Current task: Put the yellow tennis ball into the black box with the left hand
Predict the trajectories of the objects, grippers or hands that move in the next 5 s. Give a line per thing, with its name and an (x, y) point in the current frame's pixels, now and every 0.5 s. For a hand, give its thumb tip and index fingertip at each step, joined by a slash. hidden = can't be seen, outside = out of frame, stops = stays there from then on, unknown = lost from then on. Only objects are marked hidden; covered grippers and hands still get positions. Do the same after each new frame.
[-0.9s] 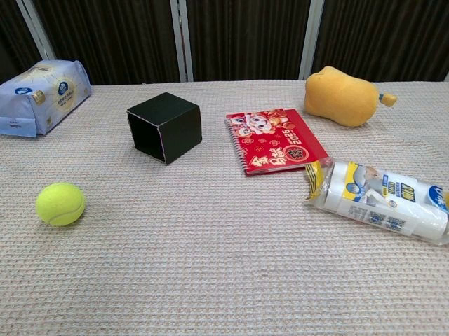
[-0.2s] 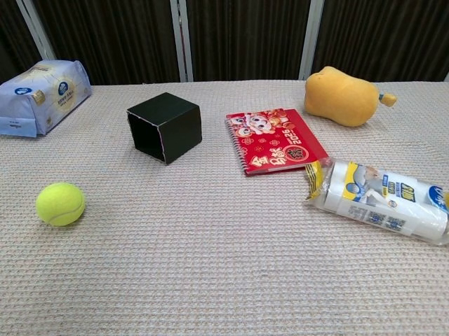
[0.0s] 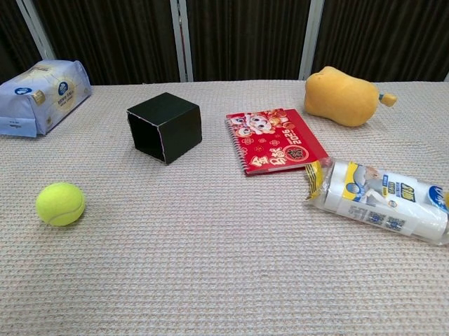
yellow tennis ball: (61, 204) (61, 204) (61, 204) (63, 201) (69, 192) (74, 187) (77, 185) (93, 174) (109, 160) (127, 153) (142, 143)
five-fingered robot hand: outside outside (3, 262)/(1, 246) (19, 260)/(18, 244) (35, 250)/(35, 234) (43, 233)/(44, 221) (42, 222)/(38, 215) (60, 214)/(64, 204) (76, 198)/(86, 186) (94, 194)/(108, 177) (103, 188)/(127, 165)

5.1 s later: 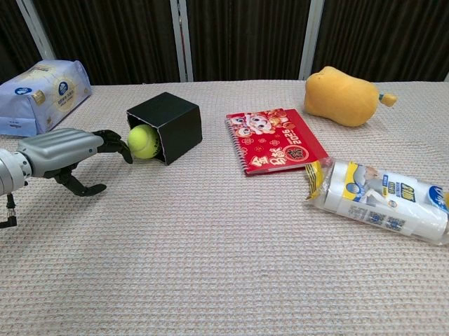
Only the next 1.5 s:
yellow tennis ball: (145, 141) (169, 129) (161, 130) (163, 129)
five-fingered robot hand: (105, 187)/(130, 162) (111, 185)/(141, 147) (83, 218)/(131, 153) outside

